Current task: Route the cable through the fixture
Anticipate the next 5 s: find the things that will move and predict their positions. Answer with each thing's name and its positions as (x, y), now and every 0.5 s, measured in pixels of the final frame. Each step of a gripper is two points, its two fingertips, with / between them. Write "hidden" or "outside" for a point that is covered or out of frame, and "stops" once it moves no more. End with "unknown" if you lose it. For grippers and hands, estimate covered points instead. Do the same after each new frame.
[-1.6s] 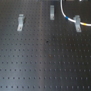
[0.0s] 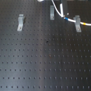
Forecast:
white cable with colored bands: (65, 18) (63, 16) (62, 14) (63, 15) (64, 16) (64, 15) (63, 14) (63, 14) (63, 15) (63, 16) (64, 18)
robot gripper: outside outside (47, 8)/(46, 7) (47, 8)/(47, 6) (47, 8)/(47, 6) (48, 7)/(49, 5) (48, 6)/(49, 5) (47, 6)/(48, 5) (46, 6)/(48, 5) (46, 6)/(47, 6) (45, 7)/(47, 6)

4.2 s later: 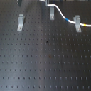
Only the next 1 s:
white cable with colored bands: (63, 15) (63, 17) (64, 19)

